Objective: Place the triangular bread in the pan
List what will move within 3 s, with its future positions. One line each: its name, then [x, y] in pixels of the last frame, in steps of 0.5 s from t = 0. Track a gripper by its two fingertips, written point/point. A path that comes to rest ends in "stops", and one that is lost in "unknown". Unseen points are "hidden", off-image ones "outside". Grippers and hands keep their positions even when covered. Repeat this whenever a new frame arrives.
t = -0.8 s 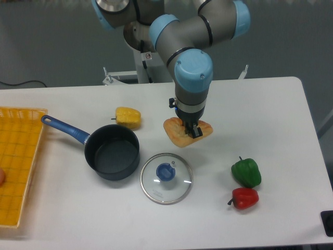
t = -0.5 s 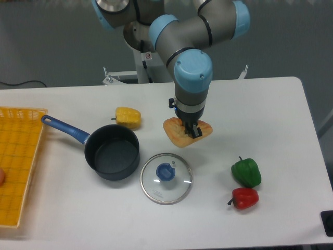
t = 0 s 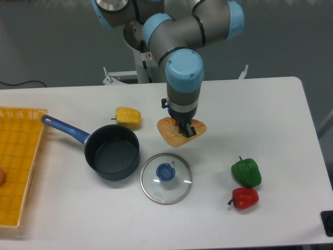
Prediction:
triangular bread: [181, 131] [163, 131] [143, 134] [123, 138] [113, 143] [111, 144] [109, 146]
gripper: [183, 132]/[180, 125] [165, 132]/[161, 125] [144, 134]/[140, 126] [123, 139]/[119, 132] [115, 144]/[110, 136] [113, 147]/[108, 139] [111, 147]/[106, 139]

